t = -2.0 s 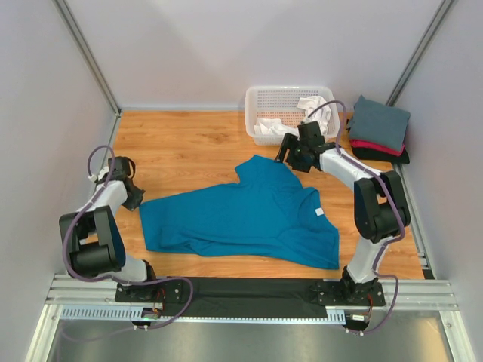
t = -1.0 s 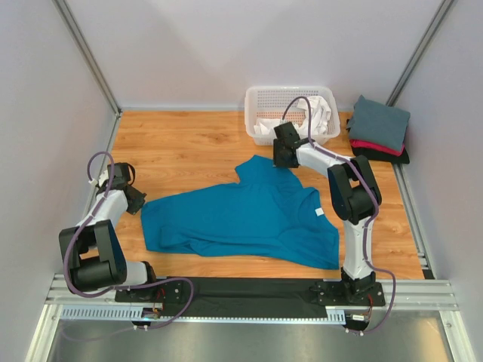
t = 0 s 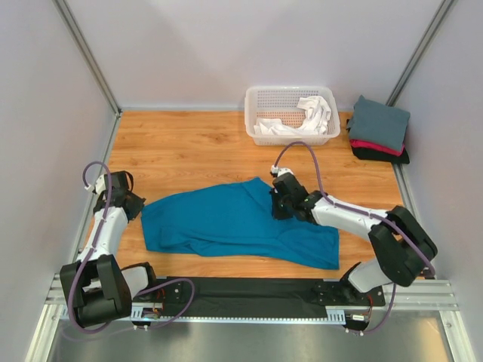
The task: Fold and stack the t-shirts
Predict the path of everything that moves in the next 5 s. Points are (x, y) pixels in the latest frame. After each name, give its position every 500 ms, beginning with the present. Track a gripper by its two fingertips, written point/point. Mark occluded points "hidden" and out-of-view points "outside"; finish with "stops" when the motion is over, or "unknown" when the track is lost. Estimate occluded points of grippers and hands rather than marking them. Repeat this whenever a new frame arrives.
robot's right gripper: (273, 213)/(273, 213) (275, 205)/(292, 204) (278, 191)/(291, 194) (274, 197)/(276, 198) (252, 205)/(254, 204) (245, 223)/(260, 215) (248, 222)/(259, 216) (244, 217)/(252, 212) (247, 214)/(256, 209) (247, 216)/(251, 214) (250, 213)/(250, 213)

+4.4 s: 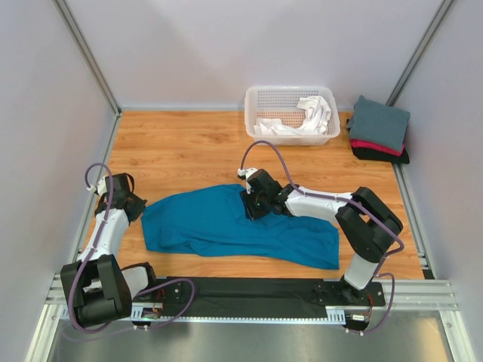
teal t-shirt: (241, 224) (241, 224) (237, 205) (238, 157) (243, 130) (242, 140) (239, 170) (236, 199) (242, 193) (242, 181) (254, 133)
robot's left gripper: (141, 209)/(141, 209) (141, 208)/(141, 208) (127, 170)/(127, 170) (98, 122)/(98, 122) (103, 95)/(103, 95) (105, 102)/(105, 102) (69, 167)/(69, 167) (112, 126)/(112, 126) (139, 136)/(139, 136) (144, 128)/(144, 128) (122, 92)/(122, 92)
robot's right gripper: (247, 216)/(252, 213) (249, 215)/(249, 215) (262, 159)/(262, 159) (307, 90)/(307, 90) (350, 23)/(350, 23) (363, 50)/(363, 50) (447, 76)/(447, 76) (351, 73)/(351, 73) (317, 103)/(317, 103) (306, 100)/(306, 100) (348, 57)/(348, 57)

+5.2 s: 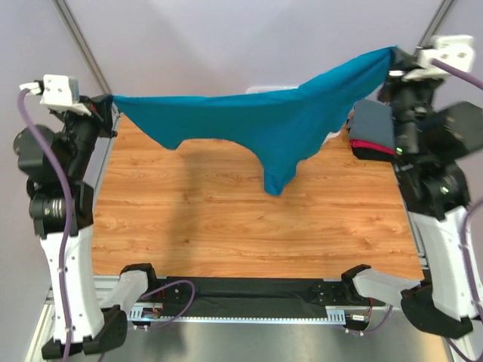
teal t-shirt: (258, 115) (280, 152) (250, 194) (237, 203) (238, 194) (239, 191) (238, 194) (238, 199) (238, 204) stops
robot's left gripper: (112, 93)/(112, 93) (92, 127)/(92, 127) (112, 123)/(112, 123) (138, 139)/(138, 139) (150, 135)/(150, 135) (149, 131)/(149, 131) (149, 135)/(149, 135) (146, 140)/(146, 140) (146, 145)/(146, 145) (148, 155)/(148, 155) (148, 160)/(148, 160)
robot's right gripper: (395, 48)/(395, 48) (447, 66)/(447, 66) (364, 81)/(364, 81) (308, 109)/(308, 109) (299, 106)/(299, 106) (303, 111)/(303, 111) (307, 115)/(307, 115) (302, 131)/(302, 131) (302, 150)/(302, 150) (303, 165)/(303, 165) (301, 178)/(301, 178)

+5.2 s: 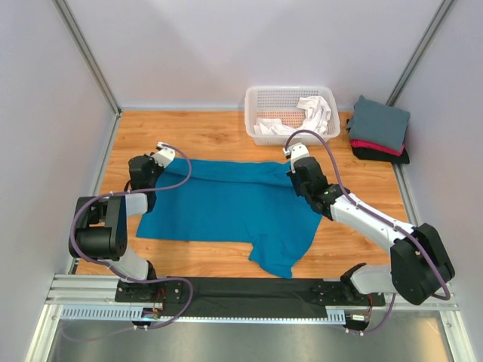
robot's left gripper: (148, 162)/(148, 162) (149, 163)/(149, 163) (148, 166)/(148, 166) (149, 169)/(149, 169) (150, 170)/(150, 170) (138, 164)/(159, 175) (121, 136)/(149, 141) (148, 140)/(174, 142) (146, 147)/(173, 149) stops
robot's right gripper: (300, 180)/(300, 180) (299, 191)/(299, 191) (298, 198)/(298, 198) (297, 202)/(297, 202) (298, 204)/(298, 204) (296, 205)/(297, 205) (281, 196)/(306, 191) (260, 182)/(280, 180) (261, 182)/(272, 182) (266, 184)/(267, 184) (257, 194)/(258, 194)

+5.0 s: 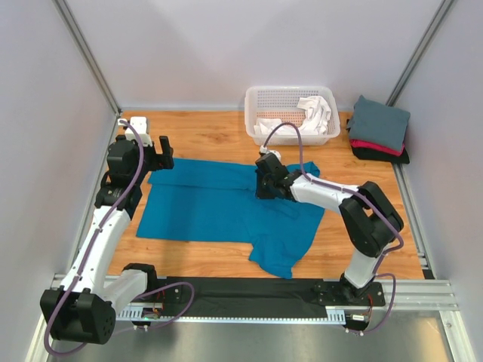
robot's left gripper: (146, 148)/(172, 149) (147, 149)/(174, 150) (155, 158)/(179, 154) (162, 159)/(177, 151) (162, 169)/(173, 160) (159, 170)/(169, 160) (160, 168)/(172, 158) (199, 154)/(218, 149) (260, 200)/(278, 206) (284, 213)/(295, 223) (284, 218)/(293, 227)
robot's right gripper: (257, 194)/(258, 194) (249, 209)/(256, 209) (296, 176)/(307, 180) (306, 177)/(313, 180) (305, 175)/(309, 177) (311, 180)/(314, 182) (309, 170)/(316, 173) (312, 170)/(319, 174) (318, 201)/(322, 203) (322, 202)/(323, 203) (324, 203)/(324, 204)

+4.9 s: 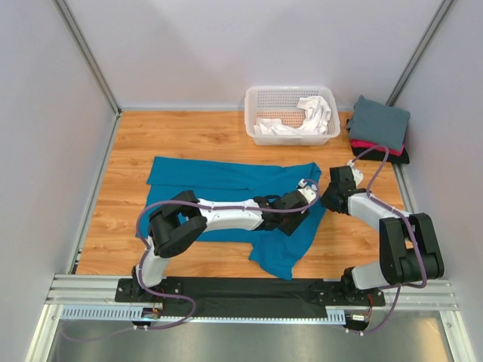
robot's left gripper: (284, 218)/(294, 227) (287, 216)/(297, 224) (289, 217)/(296, 224) (292, 219)/(292, 219) (292, 215)/(292, 215) (287, 222)/(287, 222) (286, 222)/(286, 222) (284, 223)/(290, 230) (266, 192)/(283, 200) (247, 206)/(258, 204) (252, 205)/(258, 204)
robot's right gripper: (323, 203)/(324, 203) (324, 204)/(324, 204) (324, 204)/(324, 204) (324, 204)/(325, 204) (324, 204)/(325, 204) (324, 203)/(325, 204) (324, 203)/(325, 204) (326, 205)/(332, 209) (322, 181)/(332, 187) (307, 192)/(314, 195) (307, 194)/(313, 197)

